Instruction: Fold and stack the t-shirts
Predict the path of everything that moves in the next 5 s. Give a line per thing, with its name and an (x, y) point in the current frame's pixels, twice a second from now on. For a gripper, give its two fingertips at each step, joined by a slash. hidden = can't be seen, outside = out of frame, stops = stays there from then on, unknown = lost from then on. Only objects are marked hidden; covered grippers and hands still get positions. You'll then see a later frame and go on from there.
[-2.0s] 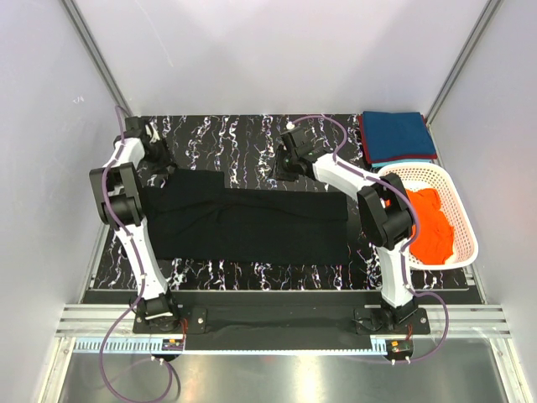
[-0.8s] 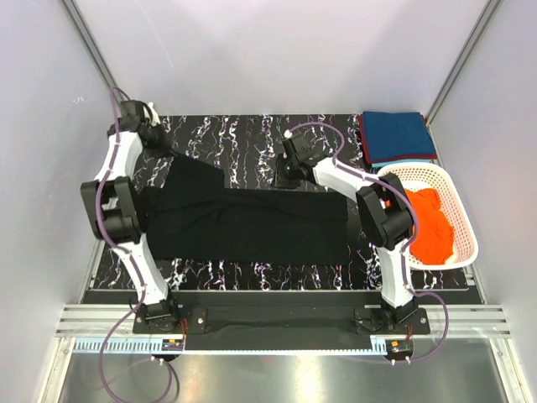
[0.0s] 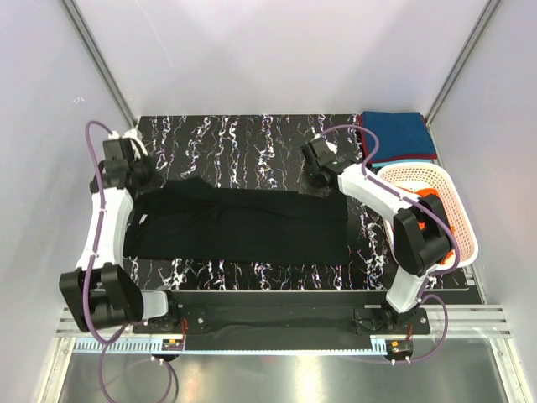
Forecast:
robot's left gripper: (164, 180)/(164, 180) (160, 197)/(160, 197) (159, 200)/(159, 200) (159, 201)/(159, 201) (158, 201)/(158, 201) (148, 186)/(148, 186) (142, 181)/(142, 181) (146, 202)/(146, 202) (155, 219)/(155, 219) (154, 228)/(160, 223) (160, 219)/(169, 210)
robot's right gripper: (303, 193)/(309, 194) (350, 208)/(356, 212) (348, 210)/(353, 214) (347, 215)/(352, 219) (348, 215)/(348, 215) (346, 211)/(346, 211) (346, 207)/(346, 207) (346, 218)/(346, 218) (343, 213)/(349, 218) (325, 200)/(333, 205) (257, 192)/(260, 193)

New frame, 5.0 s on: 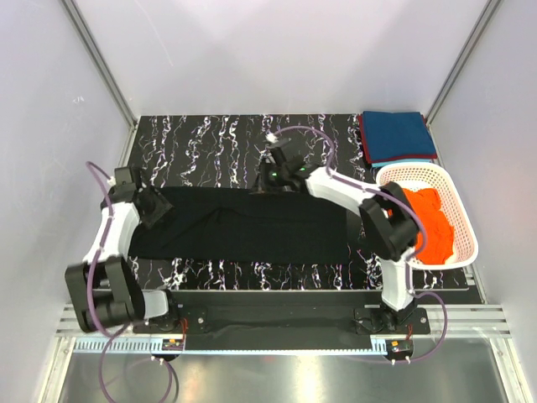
black t-shirt: (240, 225) (240, 225) (240, 225) (240, 225) (242, 224) (241, 212) (244, 203) stops
robot's left gripper: (162, 219)/(171, 210) (164, 233)/(172, 226) (153, 234)/(162, 227) (141, 209)/(150, 202) (160, 212)/(166, 207) (171, 173)/(176, 169) (192, 135)/(198, 128) (244, 183)/(249, 180) (256, 226)/(263, 224) (226, 247)/(234, 246) (267, 232)/(273, 232)
robot's right gripper: (252, 192)/(255, 193) (228, 211)/(231, 211) (236, 210)/(238, 210) (237, 208)/(242, 207) (243, 185)/(248, 184) (259, 174)/(264, 173) (286, 163)/(291, 163) (315, 177)/(321, 178) (320, 186)/(326, 187) (323, 214)/(323, 214) (332, 226)/(332, 226)

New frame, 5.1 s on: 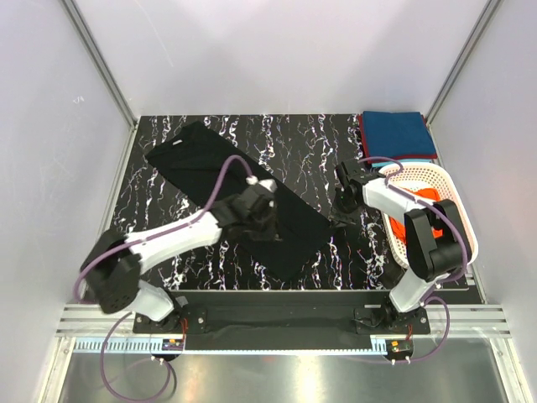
black t-shirt: (242, 199) (242, 199) (241, 201) (240, 204) (240, 204) (240, 204) (245, 203) (259, 201) (278, 198) (282, 196) (282, 196)
robot's left gripper: (278, 236)/(280, 236) (287, 263)/(287, 263) (287, 274)/(287, 274) (263, 275)/(263, 275) (212, 184)/(212, 184) (202, 192)/(202, 192) (208, 182)/(208, 182) (229, 177)/(229, 177) (258, 171)/(258, 171) (256, 171)/(262, 170) (267, 266)/(275, 265)
robot's right gripper: (332, 226)/(332, 226) (334, 228)/(334, 228) (336, 229)/(336, 229) (333, 213)/(338, 216) (320, 223)/(330, 225) (320, 233)/(327, 234) (331, 241)/(331, 241) (339, 241)/(339, 241) (344, 247)/(344, 247) (341, 245)/(341, 245) (336, 241)/(336, 241)

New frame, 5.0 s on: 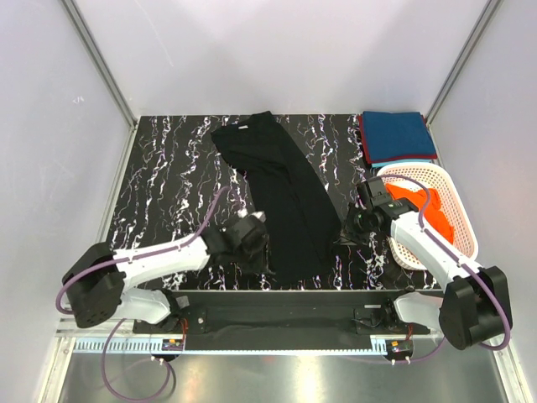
black t-shirt: (282, 196) (282, 196) (282, 196) (282, 196) (280, 197) (274, 202) (272, 211) (271, 214) (272, 201) (269, 191) (269, 187)
robot's left gripper: (266, 270)/(274, 270) (273, 285)/(283, 282) (273, 282)/(281, 279) (277, 281)/(281, 279) (275, 277)/(275, 277) (264, 287)/(264, 287) (251, 305)/(251, 305) (256, 271)/(256, 271) (245, 238)/(245, 238) (236, 206)/(236, 206) (233, 198)/(233, 198)
robot's right gripper: (336, 241)/(336, 241) (335, 242)/(335, 242) (335, 245)/(335, 245) (335, 245)/(335, 245) (333, 244)/(333, 244) (328, 271)/(328, 271) (326, 281)/(326, 281) (320, 254)/(320, 254) (314, 218)/(314, 218) (304, 183)/(304, 183) (304, 172)/(304, 172)

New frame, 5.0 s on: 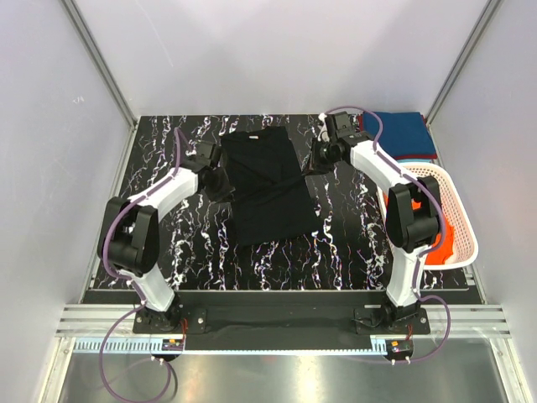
robot's left gripper: (233, 199)/(233, 199) (232, 192)/(232, 192) (230, 187)/(230, 186) (220, 187)/(228, 183) (225, 213)/(233, 209) (218, 215)/(225, 211) (214, 217)/(222, 213) (228, 189)/(235, 185) (232, 183)/(239, 181) (237, 178)/(240, 178) (231, 180)/(240, 179)
robot's right gripper: (304, 174)/(304, 174) (298, 165)/(298, 165) (299, 164)/(299, 164) (309, 174)/(316, 176) (316, 213)/(325, 215) (318, 221)/(318, 221) (313, 242)/(317, 243) (309, 190)/(316, 191) (306, 184)/(314, 183) (304, 184)/(309, 182) (302, 180)/(306, 179)

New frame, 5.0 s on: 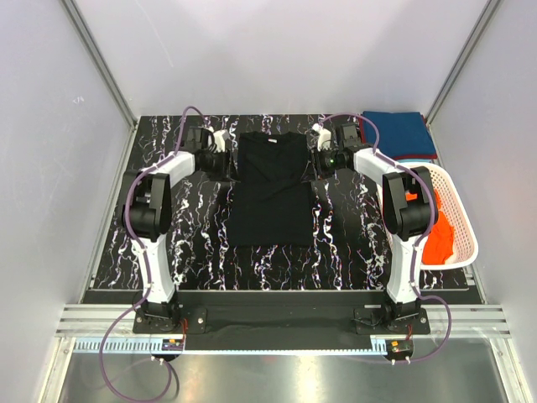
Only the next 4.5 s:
black t-shirt: (272, 191) (272, 191) (272, 191) (272, 190) (274, 187) (274, 185) (274, 182) stops
robot's left gripper: (231, 180)/(239, 179) (232, 182)/(238, 182) (235, 184)/(238, 184) (240, 181)/(240, 181) (244, 169)/(244, 169) (248, 172)/(248, 172) (241, 164)/(241, 164) (238, 162)/(238, 162) (228, 167)/(233, 165) (226, 200)/(232, 199)
robot's right gripper: (302, 180)/(306, 179) (301, 179)/(305, 178) (301, 180)/(304, 179) (304, 176)/(304, 176) (309, 176)/(309, 176) (314, 180)/(314, 180) (312, 175)/(312, 175) (312, 173)/(312, 173) (312, 172)/(319, 172) (315, 209)/(324, 212)

